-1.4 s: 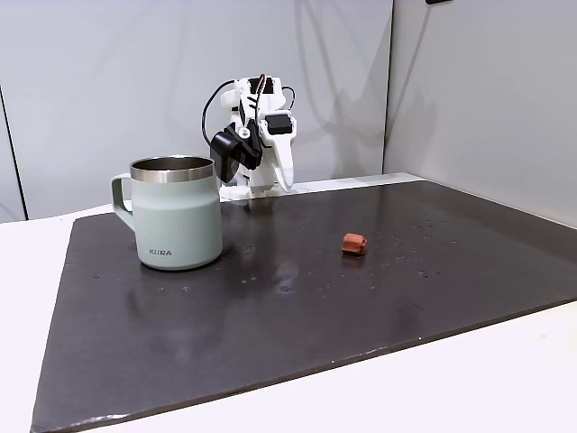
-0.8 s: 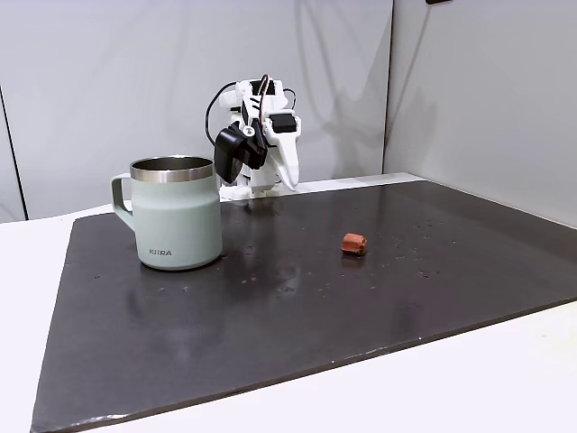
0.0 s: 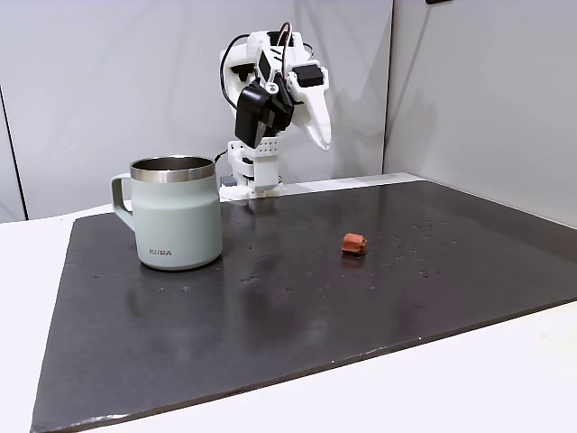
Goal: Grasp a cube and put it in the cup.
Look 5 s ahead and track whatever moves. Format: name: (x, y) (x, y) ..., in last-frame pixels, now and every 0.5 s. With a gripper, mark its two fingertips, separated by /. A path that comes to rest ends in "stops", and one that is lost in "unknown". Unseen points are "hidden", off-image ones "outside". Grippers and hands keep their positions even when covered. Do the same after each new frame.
small reddish-brown cube: (354, 244) (354, 244) (354, 244) (354, 244) (354, 244) (354, 244) (354, 244) (354, 244) (355, 242) (357, 236) (341, 216)
gripper: (328, 149)/(328, 149) (346, 167)/(346, 167) (362, 197)/(362, 197) (365, 210)/(365, 210) (344, 232)/(343, 239) (353, 232)/(354, 240) (360, 240)/(366, 251) (348, 250)/(350, 262) (349, 249)/(350, 257) (350, 248)/(351, 251) (359, 209)/(360, 210)

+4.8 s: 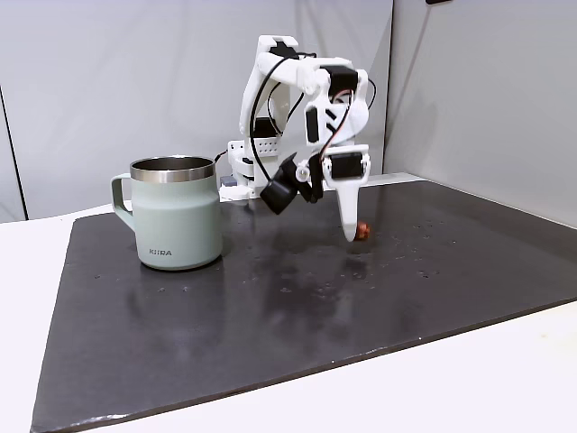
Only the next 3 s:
small reddish-brown cube: (358, 231) (315, 194) (272, 158) (220, 128) (189, 121) hidden hidden
gripper: (353, 238)/(354, 240) (361, 162)/(362, 160) (297, 159)/(295, 157) (208, 131)/(203, 128) (181, 133)/(176, 131) (171, 139)/(148, 132) (171, 144)/(145, 138)

